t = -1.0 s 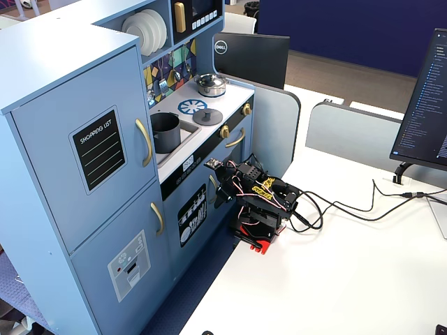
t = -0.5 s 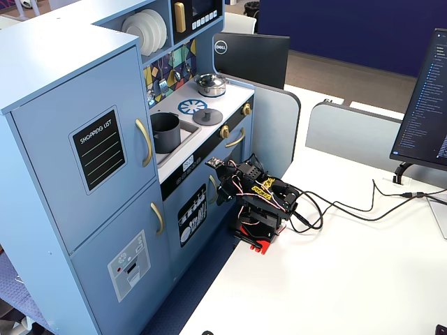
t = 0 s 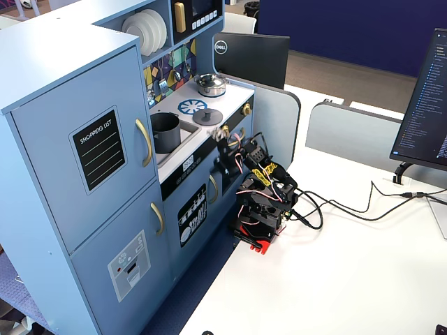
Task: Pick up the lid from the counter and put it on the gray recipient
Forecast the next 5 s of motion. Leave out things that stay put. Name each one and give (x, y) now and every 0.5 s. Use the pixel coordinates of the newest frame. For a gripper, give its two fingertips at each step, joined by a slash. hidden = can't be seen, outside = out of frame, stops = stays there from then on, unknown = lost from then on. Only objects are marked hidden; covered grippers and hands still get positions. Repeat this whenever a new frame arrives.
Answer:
gray round lid: (207, 117) (207, 117) (207, 117) (207, 117) (207, 117) (208, 116) (208, 115) (200, 112) (184, 113) (168, 114) (165, 118)
black robot gripper: (210, 172)/(213, 170) (208, 120)/(216, 117) (206, 118)/(214, 116) (204, 115)/(212, 114) (201, 113)/(210, 112) (198, 112)/(207, 110) (202, 112)/(206, 110) (195, 108)/(199, 106) (179, 110)/(182, 108) (163, 112)/(165, 109) (158, 116)/(160, 113)

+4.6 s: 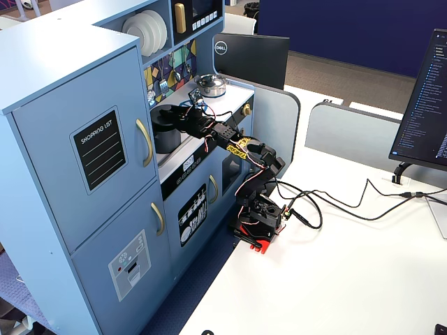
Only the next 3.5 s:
black robot gripper: (159, 112)/(162, 110) (157, 117)/(160, 114) (155, 121)/(159, 117) (165, 130)/(170, 126) (184, 152)/(189, 149) (211, 199)/(213, 197) (217, 207)/(219, 205) (216, 206)/(218, 205)

